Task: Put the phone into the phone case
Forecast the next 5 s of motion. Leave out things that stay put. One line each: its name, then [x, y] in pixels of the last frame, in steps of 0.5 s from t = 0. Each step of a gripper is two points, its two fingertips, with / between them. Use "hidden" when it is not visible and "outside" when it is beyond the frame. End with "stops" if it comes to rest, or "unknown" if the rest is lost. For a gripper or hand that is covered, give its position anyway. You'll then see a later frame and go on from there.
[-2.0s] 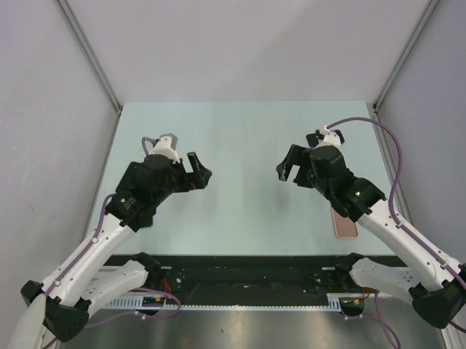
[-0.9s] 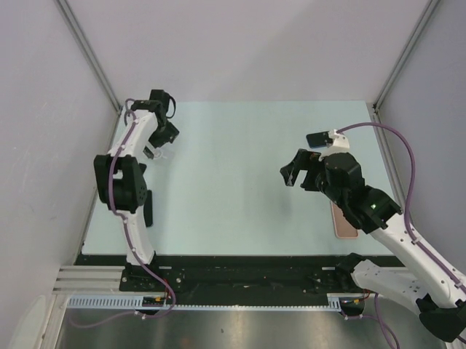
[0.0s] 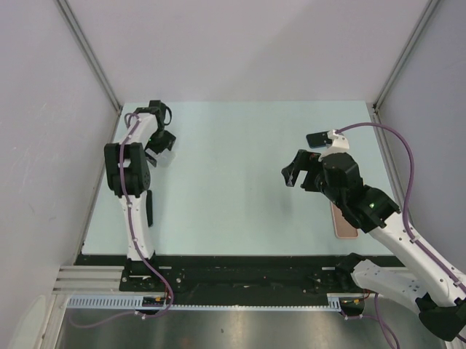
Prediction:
clear phone case: [161, 152] [161, 152] [161, 152] [166, 160] [182, 173] [212, 174] [225, 170] [229, 169] [248, 168] [252, 173] [241, 204]
robot's left gripper: [155, 166]/[168, 151] [158, 164]/[171, 149] [158, 167]/[170, 152] [162, 173]/[174, 161] [184, 187]/[197, 174] [216, 191]/[227, 178] [227, 185]/[237, 172] [231, 186]/[241, 173] [229, 192]/[243, 178] [198, 186]/[213, 172] [179, 186]/[197, 173]
robot's right gripper: [283, 171]/[308, 173] [287, 169]/[312, 172] [286, 171]/[311, 174] [276, 177]/[300, 180] [255, 185]/[273, 186] [231, 191]/[245, 189] [229, 189]/[240, 187] [234, 186]/[236, 186] [250, 180]/[250, 180] [253, 180]/[253, 180] [252, 218]/[252, 218]

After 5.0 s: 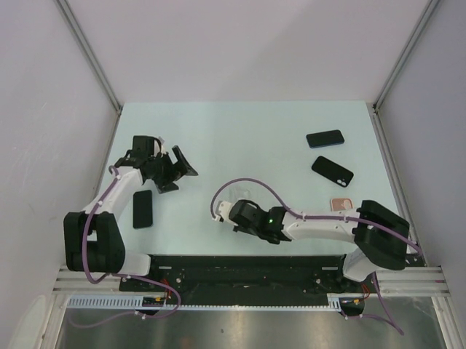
black phone: [143, 209] [143, 209] [143, 209] [143, 209] [148, 207] [158, 201] [162, 196] stops
robot's left gripper: [178, 187]/[195, 174] [148, 202]/[167, 186] [124, 218]/[133, 208] [122, 218]/[122, 218] [131, 219]/[131, 219] [159, 215]/[159, 215] [150, 216]/[165, 197] [156, 192]/[160, 168] [157, 200]/[160, 178] [155, 209]/[157, 188] [155, 209]/[158, 191]
robot's right gripper: [252, 220]/[252, 220] [247, 230]/[249, 226] [233, 225]/[244, 210] [241, 209]/[254, 197] [248, 201]/[263, 191] [250, 200]/[266, 191] [256, 202]/[272, 192] [263, 199]/[279, 190] [268, 196]/[284, 187] stops

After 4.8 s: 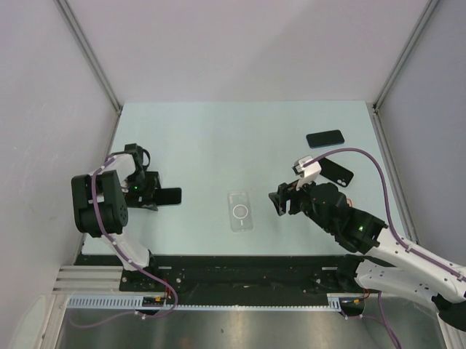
black phone: [162, 196] [163, 199] [182, 202] [196, 203] [203, 203] [209, 204] [220, 198] [238, 197] [250, 204] [248, 205] [243, 207]
robot's left gripper: [155, 210]/[158, 189] [155, 209]/[159, 193] [172, 206]/[184, 193] [187, 204]/[201, 193] [195, 200]/[208, 190] [200, 201]/[212, 192] [198, 189]/[214, 180] [204, 187]/[204, 187] [218, 205]/[218, 205] [226, 211]/[226, 211] [229, 211]/[229, 211]
robot's right gripper: [270, 195]/[287, 186] [265, 195]/[282, 188] [244, 198]/[259, 193] [219, 209]/[230, 204] [209, 214]/[218, 210] [214, 207]/[214, 207] [223, 204]/[223, 204] [250, 201]/[250, 201] [256, 210]/[256, 210] [253, 213]/[253, 213] [247, 214]/[247, 214]

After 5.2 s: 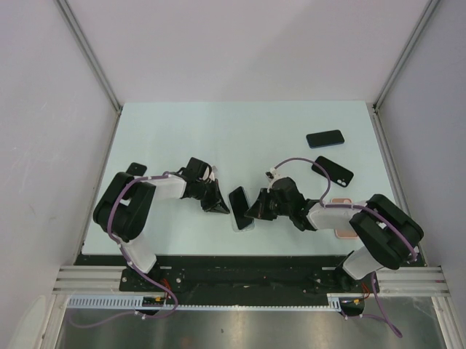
black phone: [241, 208] [241, 209] [242, 209] [243, 210] [244, 211] [244, 211] [243, 211] [244, 211] [245, 210] [248, 213] [250, 215]
robot's left gripper: [229, 211]/[229, 211] [230, 213]/[230, 213] [231, 214]/[231, 214] [221, 211]/[229, 208] [220, 208]/[231, 203] [228, 208]/[237, 205] [232, 207]/[239, 204] [232, 206]/[237, 204] [234, 206]/[238, 205] [237, 209]/[240, 208] [239, 211]/[241, 210]
robot's right gripper: [247, 215]/[247, 215] [246, 216]/[246, 216] [246, 216]/[246, 216] [251, 216]/[258, 219] [261, 210]/[269, 212] [257, 214]/[261, 215] [253, 215]/[253, 215] [249, 214]/[253, 215] [243, 211]/[255, 213] [245, 204]/[259, 206] [248, 202]/[258, 206]

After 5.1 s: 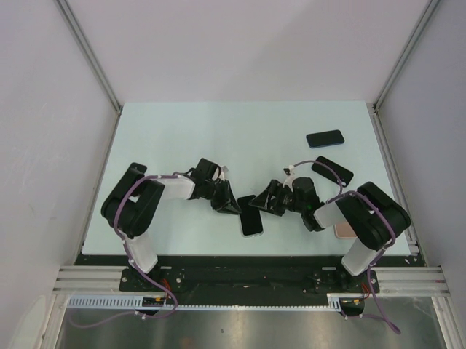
clear phone case: [250, 215] [250, 216] [250, 216] [250, 216] [249, 216] [249, 216] [249, 217] [250, 216] [251, 206] [251, 199] [253, 199]
black phone: [250, 215] [250, 216] [250, 216] [250, 216] [249, 216] [249, 216] [249, 217] [250, 216] [251, 206] [251, 199] [253, 199]
robot's left gripper: [239, 213]/[241, 211] [239, 213]/[241, 212] [240, 214]/[242, 212] [240, 214]/[242, 212] [240, 213]/[243, 212] [240, 214]/[244, 212] [240, 214]/[245, 211] [240, 214]/[245, 211] [235, 206]/[243, 202] [241, 200]/[247, 198] [249, 198]/[249, 198]
robot's right gripper: [249, 203]/[258, 207] [251, 205]/[257, 210] [254, 208]/[256, 211] [254, 209]/[254, 210] [253, 208]/[255, 210] [252, 209]/[254, 211] [255, 211]/[255, 211] [255, 215]/[255, 215] [257, 202]/[257, 202] [258, 194]/[258, 194] [257, 194]/[257, 195]

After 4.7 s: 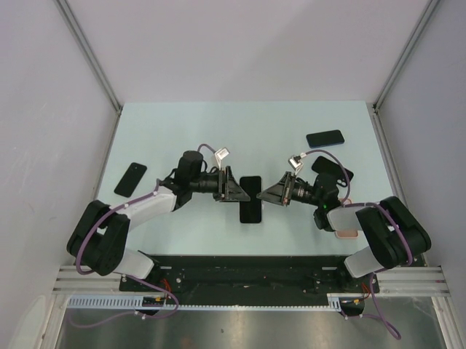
robot's left gripper: [245, 199]/[250, 198] [250, 198]/[250, 198] [252, 194]/[252, 194] [251, 194]/[253, 193] [253, 194]/[253, 194] [253, 203]/[253, 203] [255, 201]/[255, 201] [256, 198]/[256, 198] [257, 198]/[257, 198] [254, 193]/[254, 193] [254, 194]/[254, 194]
robot's right gripper: [257, 195]/[257, 195] [257, 196]/[257, 197] [260, 212]/[260, 214] [261, 212]/[261, 212] [261, 206]/[261, 205] [271, 175]/[273, 173] [268, 183]/[269, 181] [268, 180]/[268, 180] [267, 182]/[269, 181] [263, 194]/[265, 194] [261, 194]/[261, 194]

